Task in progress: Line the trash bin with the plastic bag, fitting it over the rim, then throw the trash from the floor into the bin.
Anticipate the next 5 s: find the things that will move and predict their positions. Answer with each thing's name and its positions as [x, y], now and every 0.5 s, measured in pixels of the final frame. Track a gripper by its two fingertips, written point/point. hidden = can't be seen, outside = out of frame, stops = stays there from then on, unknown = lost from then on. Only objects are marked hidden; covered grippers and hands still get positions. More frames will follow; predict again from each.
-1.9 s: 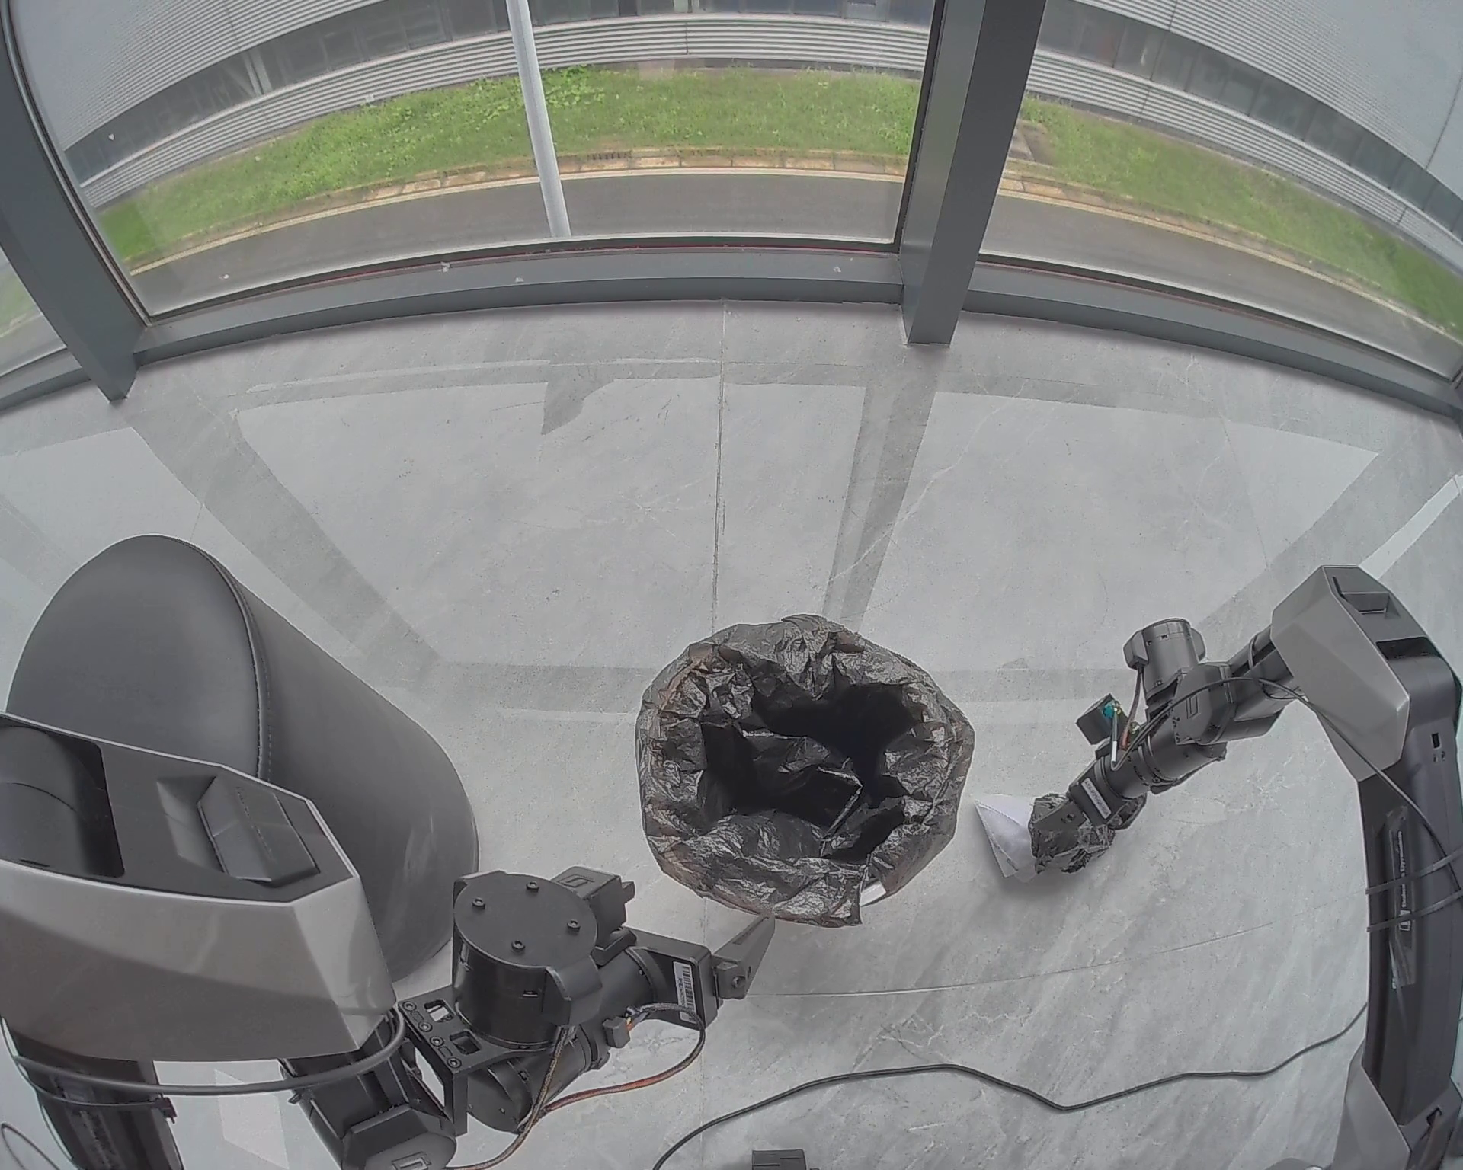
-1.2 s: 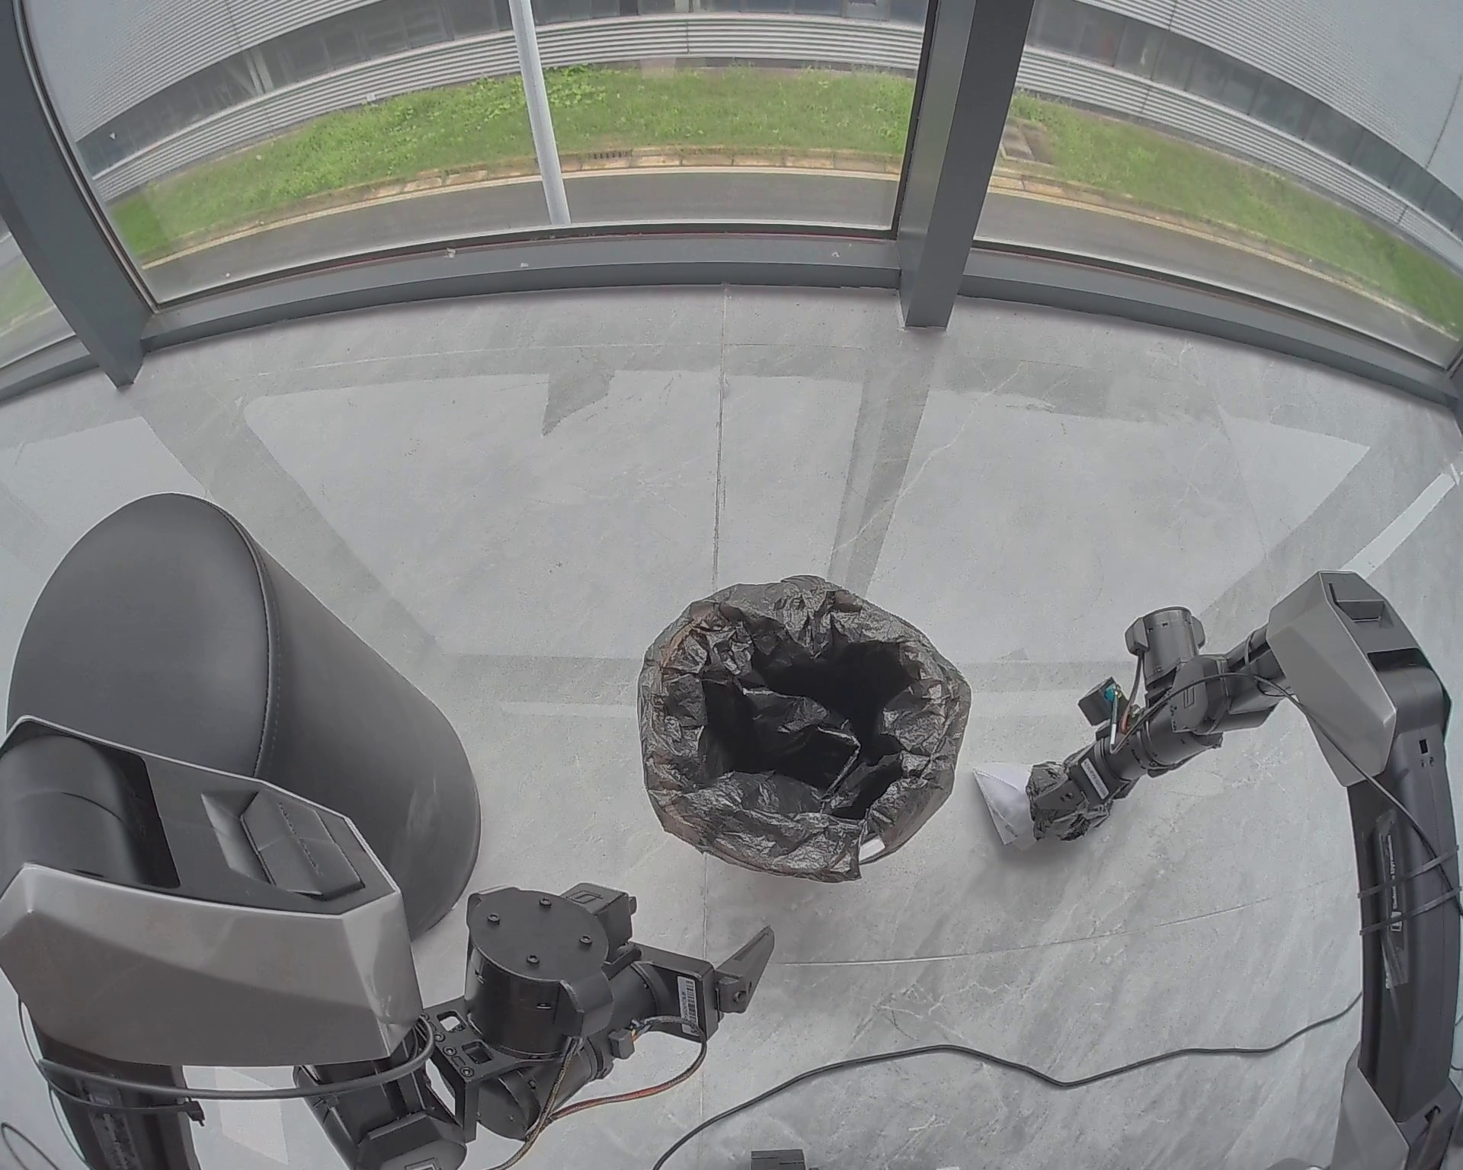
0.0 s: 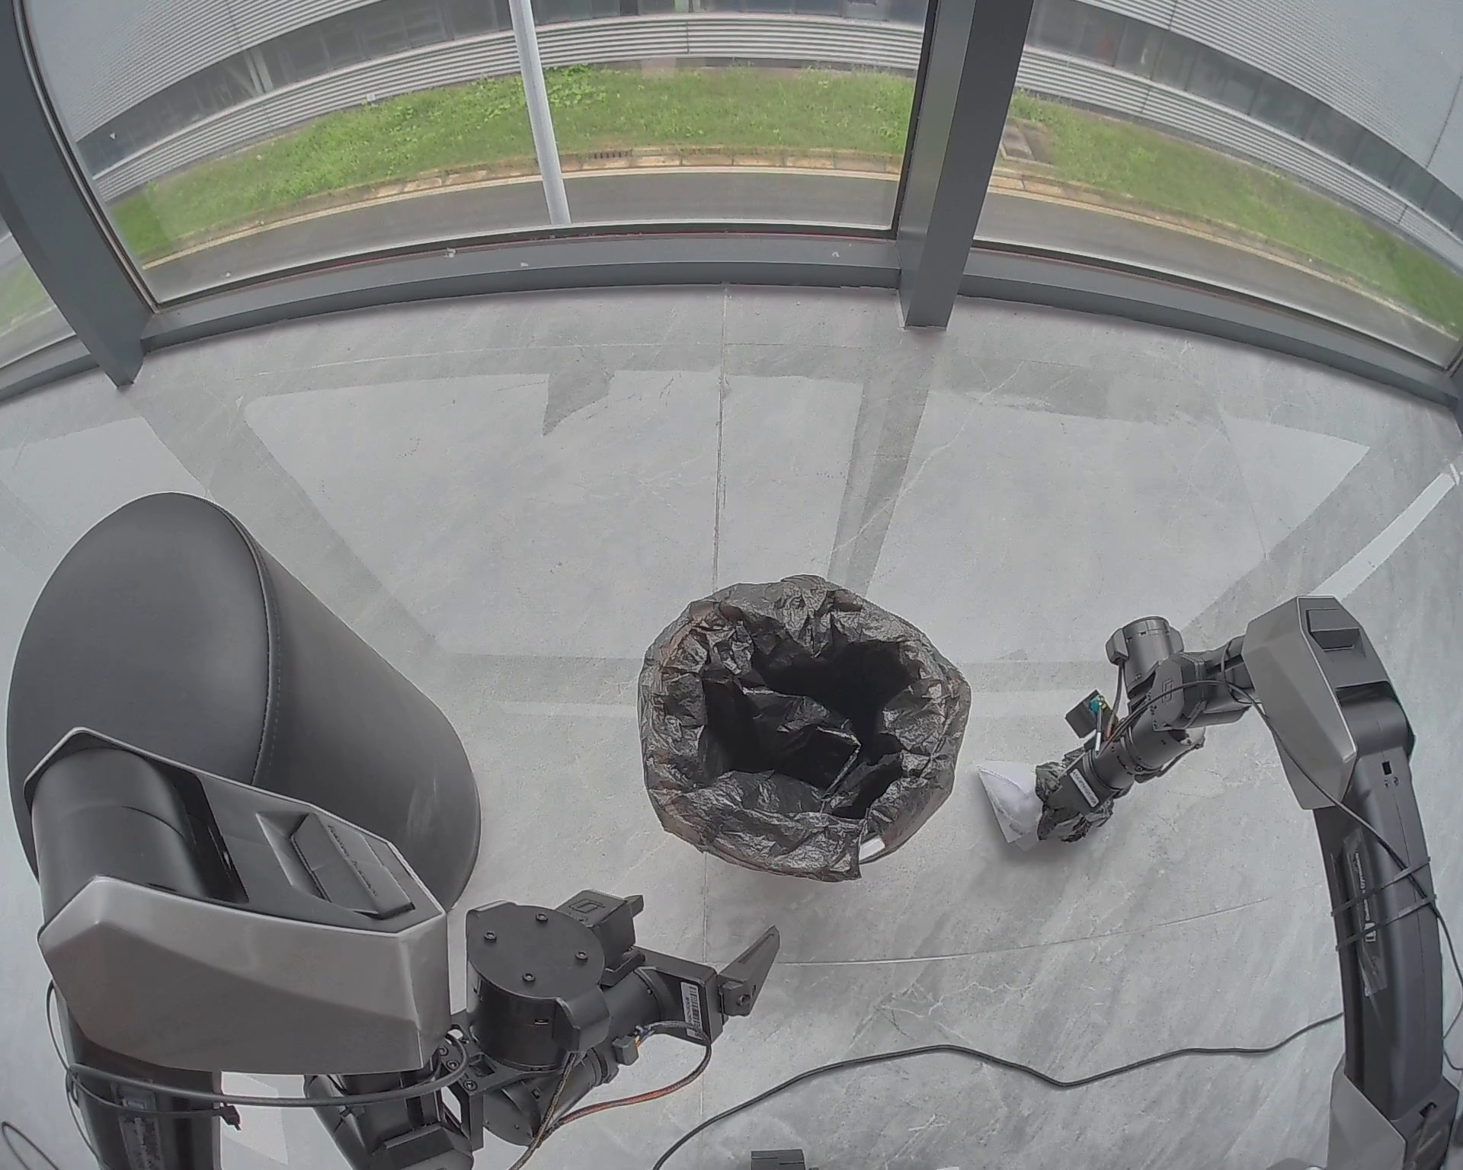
trash bin with black liner: [802, 729] [802, 729] [802, 729] [802, 729] [802, 729] [802, 729] [802, 729] [802, 729] [809, 807] [811, 820] [833, 846]
crumpled black and white plastic trash: [1042, 802] [1062, 751] [1018, 684] [877, 595] [813, 594] [801, 651] [789, 708] [805, 745] [791, 834] [796, 852] [820, 881]
left gripper: [775, 925]/[766, 932] [773, 918]/[764, 925] [738, 884]/[729, 888] [650, 809]/[643, 805] [605, 771]/[599, 764] [590, 757]/[583, 750] [574, 743]/[567, 736] [581, 750]/[574, 743] [583, 752]/[576, 745] [588, 758]/[581, 751] [592, 763]/[585, 756]
right gripper: [1038, 802]/[1045, 811] [1055, 744]/[1062, 753] [1008, 669]/[1015, 678] [866, 570]/[873, 579] [794, 568]/[801, 577] [770, 630]/[777, 639] [745, 692]/[752, 702] [699, 667]/[752, 681] [674, 720]/[743, 734] [681, 814]/[720, 789] [721, 888]/[753, 844]

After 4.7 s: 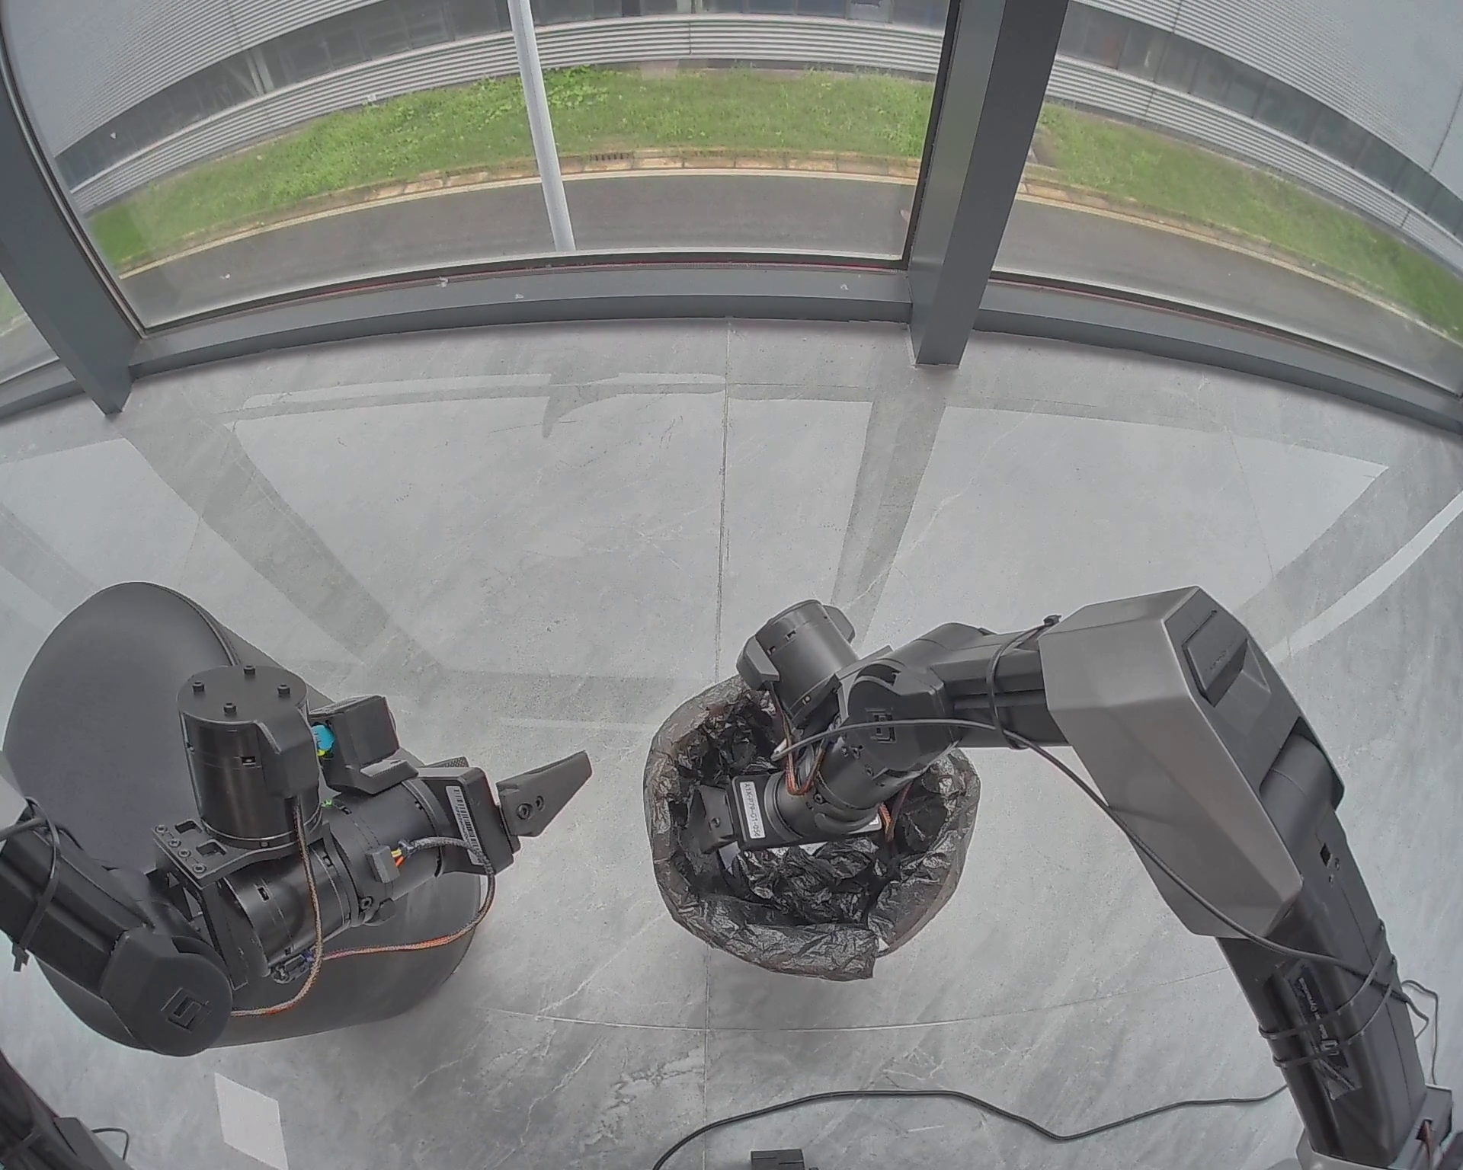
trash bin with black liner: [812, 825] [848, 859] [884, 893] [898, 922] [893, 950] [897, 952] [955, 989] [974, 1016] [981, 1035] stops
crumpled black and white plastic trash: [798, 859] [835, 896] [873, 932] [888, 960] [889, 986] [895, 990] [944, 1015] [965, 1034] [973, 1052] stops
right gripper: [684, 852]/[711, 811] [746, 912]/[782, 866] [808, 971]/[852, 921] [829, 1008]/[866, 952] [835, 1038]/[853, 977] [840, 1041]/[856, 979] [927, 1089]/[1005, 1020] [939, 1100]/[1040, 1027] [925, 1096]/[1035, 1020] [923, 1077]/[1035, 1010] [896, 1044]/[1017, 983]

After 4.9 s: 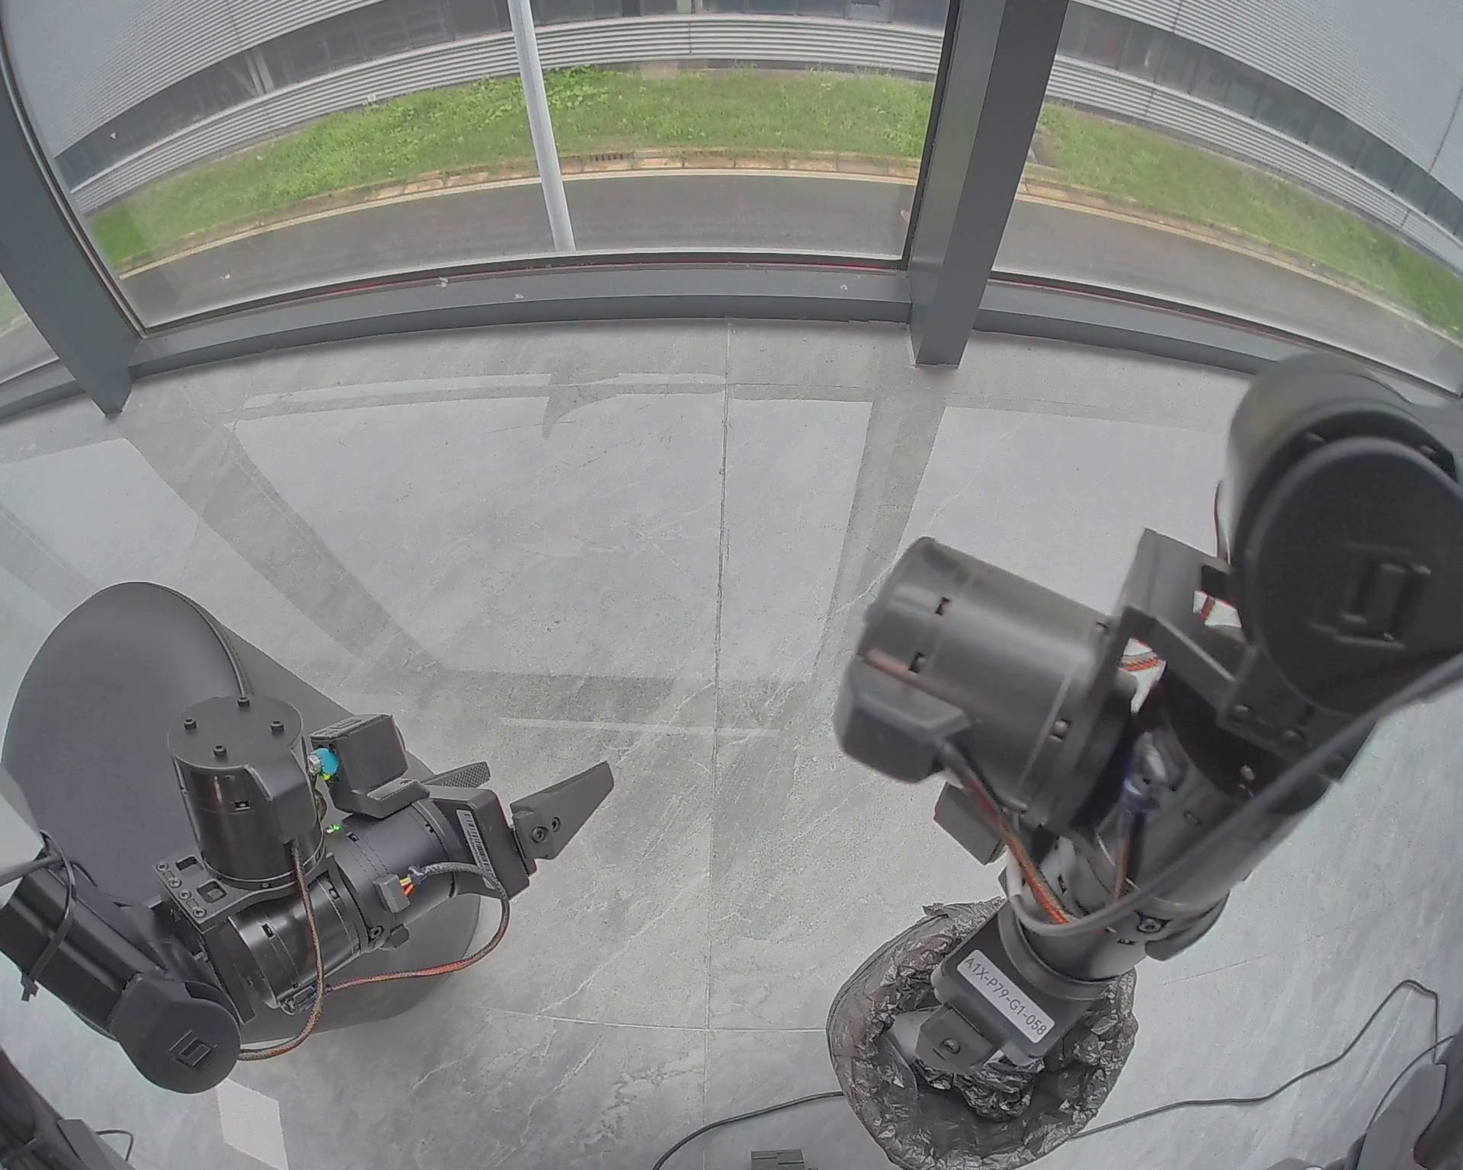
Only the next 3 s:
left gripper: [613, 770]/[606, 763] [450, 817]/[403, 806] [288, 865]/[201, 848] [158, 912]/[40, 889] [160, 957]/[45, 925] [163, 1001]/[51, 961] [165, 1037]/[55, 989]
right gripper: [896, 1044]/[1017, 983] outside outside outside outside outside [1415, 937]/[1461, 896]

